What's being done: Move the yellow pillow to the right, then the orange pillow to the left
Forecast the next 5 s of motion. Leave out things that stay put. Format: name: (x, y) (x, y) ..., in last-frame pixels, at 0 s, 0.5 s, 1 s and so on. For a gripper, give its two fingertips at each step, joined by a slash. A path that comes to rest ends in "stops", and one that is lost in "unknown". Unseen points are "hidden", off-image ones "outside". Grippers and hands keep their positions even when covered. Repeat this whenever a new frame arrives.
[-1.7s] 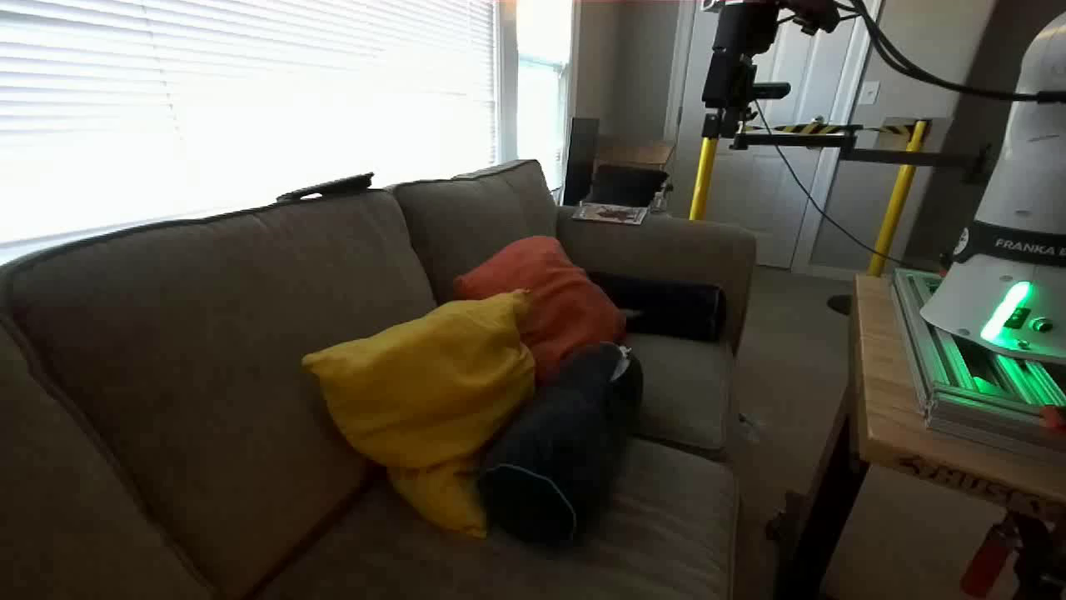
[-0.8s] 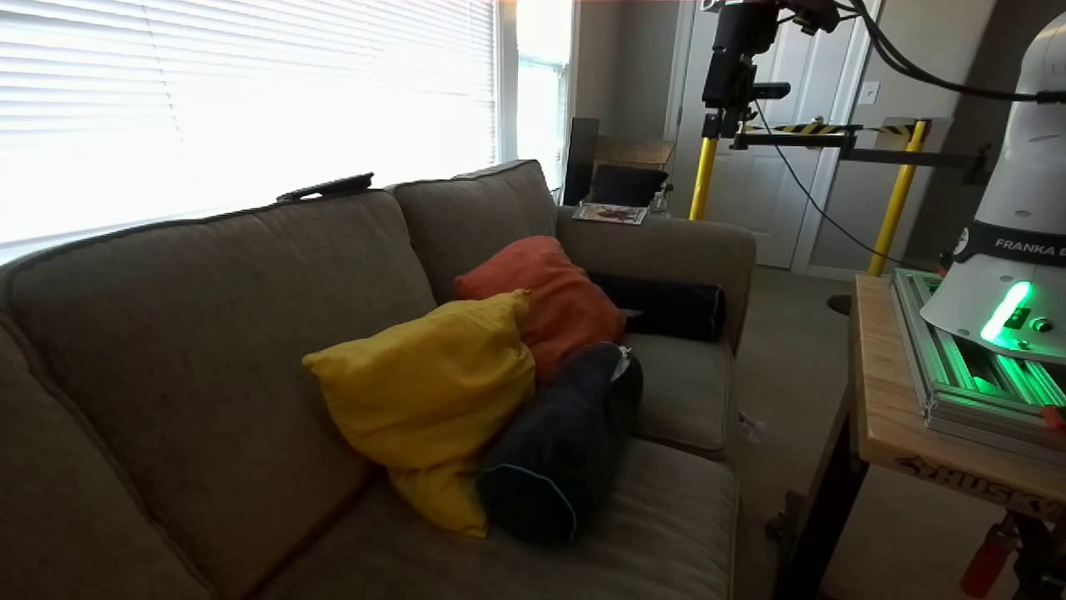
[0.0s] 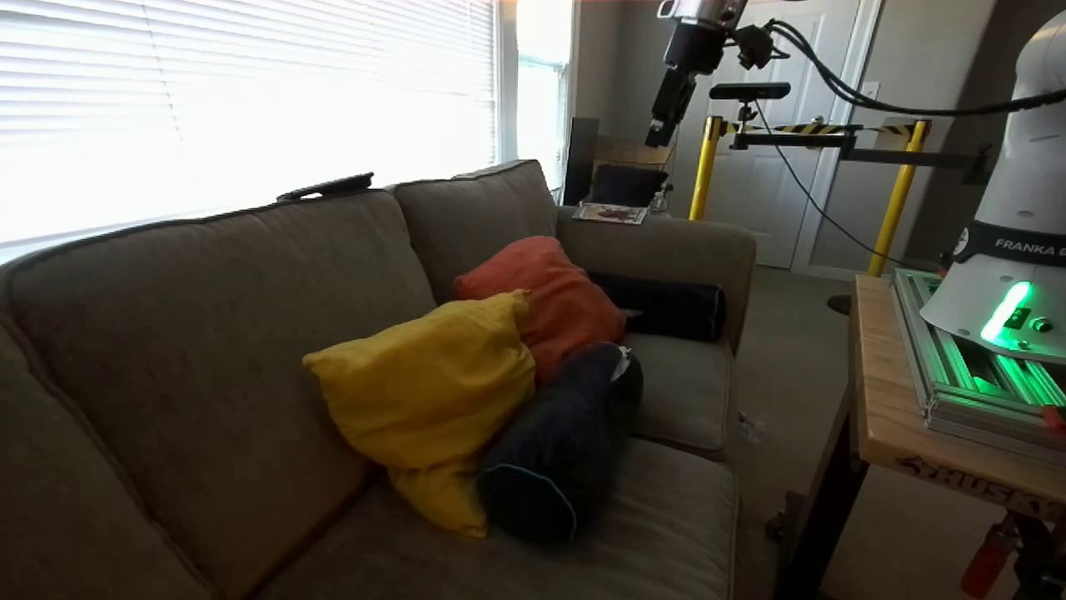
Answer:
gripper: (660, 145)/(650, 147) (627, 175)/(615, 181) (625, 176)/(614, 182) (594, 196)/(587, 203) (545, 231)/(548, 244) (535, 246)/(540, 260) (531, 260)/(550, 275) (515, 276)/(540, 293) (509, 311)/(531, 324) (515, 320)/(522, 324) (533, 290)/(534, 290)

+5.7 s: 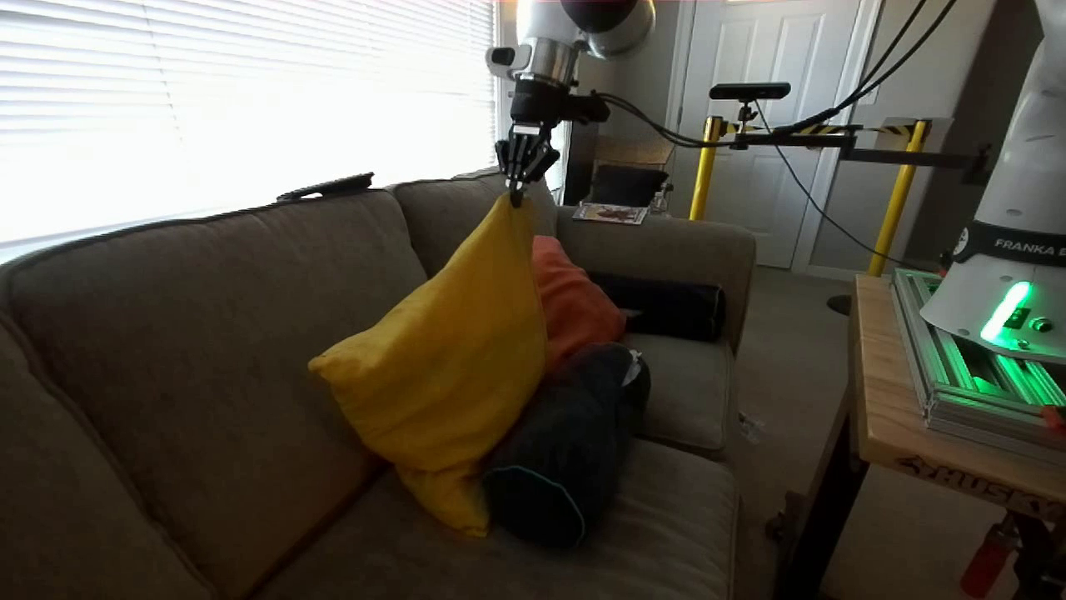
yellow pillow: (451, 367) (473, 287) (506, 233) (545, 207) (579, 210) (614, 212) (635, 223) (635, 247) (636, 270) (634, 280) (633, 280)
gripper: (513, 206)/(514, 207) (510, 126)/(511, 126) (538, 44)/(538, 44) (588, 54)/(589, 55) (630, 51)/(631, 51) (657, 63)/(657, 63) (679, 91)/(680, 91) (677, 119)/(677, 119) (634, 140)/(634, 141) (599, 149)/(595, 156) (563, 155)/(564, 167)

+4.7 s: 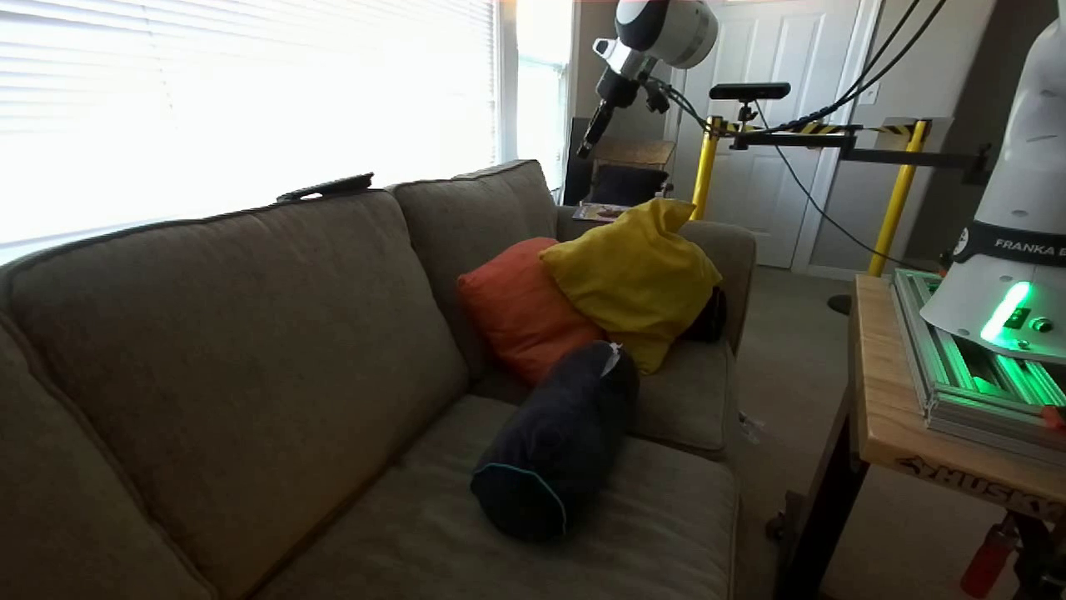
yellow pillow: (633, 280) (633, 280) (633, 280) (633, 280) (633, 280) (633, 280) (633, 280) (636, 280) (636, 290) (636, 300) (634, 306)
orange pillow: (538, 308) (538, 308) (538, 308) (538, 308) (538, 308) (538, 309) (538, 312) (535, 309) (513, 303) (489, 298) (475, 306)
gripper: (585, 147)/(582, 157) (565, 155)/(565, 167) (564, 164)/(559, 174) (562, 186)/(544, 193) (542, 218)/(515, 222) (524, 248)/(498, 254) (518, 262)/(504, 267) (504, 256)/(504, 256) (497, 237)/(497, 237) (486, 201)/(486, 201) (471, 178)/(471, 178)

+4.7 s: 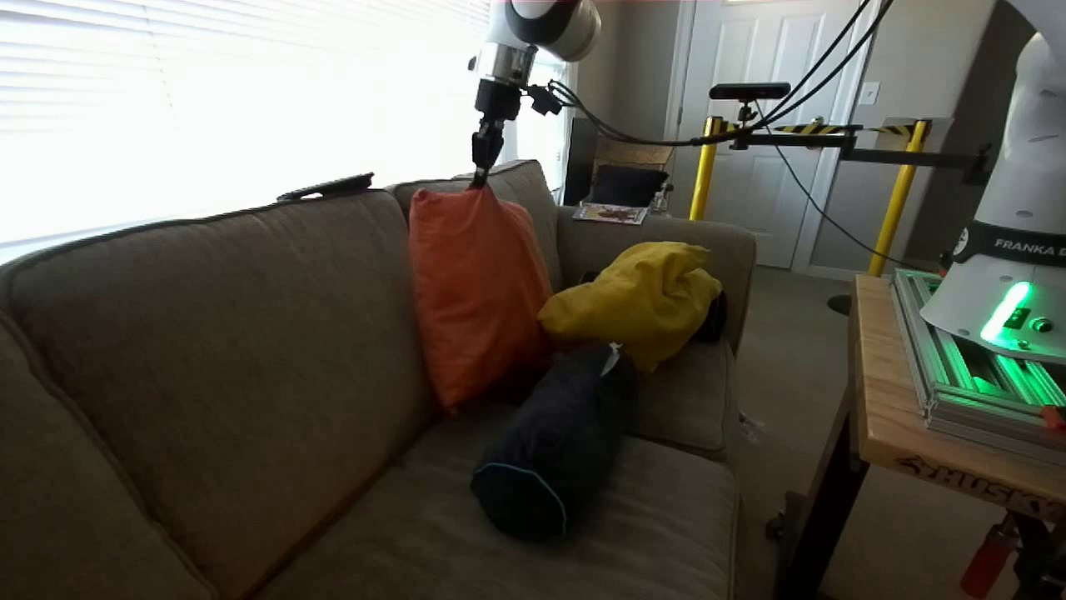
yellow pillow: (636, 305) (632, 307) (620, 308) (600, 307) stops
orange pillow: (478, 295) (472, 315) (462, 336) (451, 353) stops
gripper: (480, 187)/(480, 187) (464, 182)/(464, 182) (448, 211)/(448, 211) (457, 222)/(448, 225) (509, 193)/(495, 207) (562, 205)/(549, 225) (587, 235)/(575, 256) (599, 241)/(588, 263) (610, 248)/(601, 271) (603, 262)/(599, 273) (577, 267)/(577, 267)

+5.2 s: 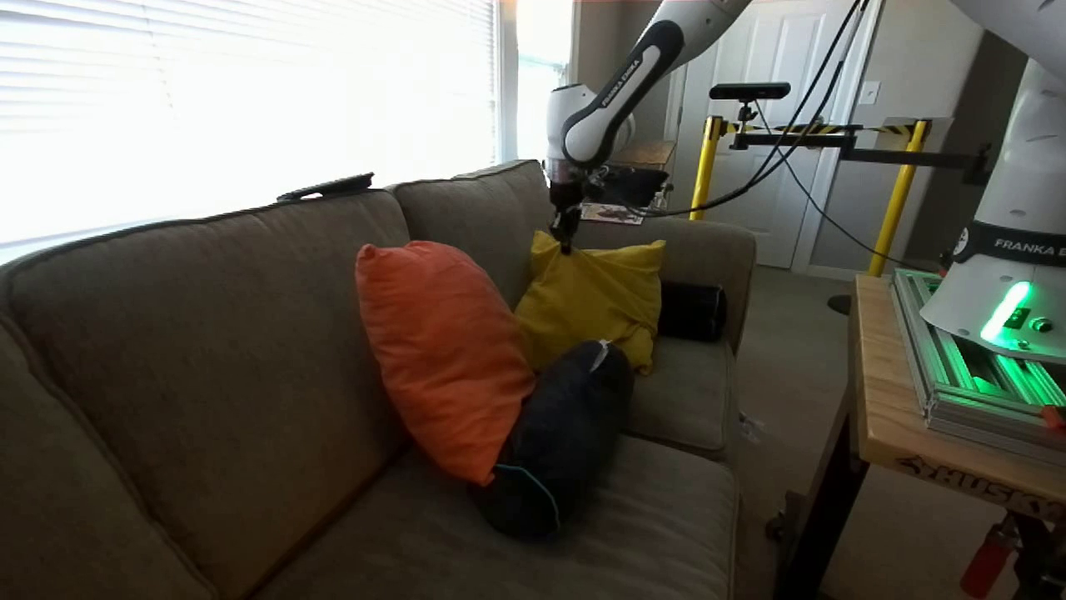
yellow pillow: (590, 307) (572, 291) (564, 260) (557, 250) (548, 254) (546, 257) (548, 249) (549, 264) (550, 281) (551, 299) (551, 300)
gripper: (568, 253)/(567, 253) (558, 212)/(558, 212) (551, 167)/(551, 167) (556, 157)/(555, 157) (548, 166)/(548, 166) (537, 173)/(537, 173) (533, 159)/(534, 159) (530, 181)/(530, 181) (524, 210)/(524, 214) (521, 206)/(518, 226) (531, 181)/(526, 203)

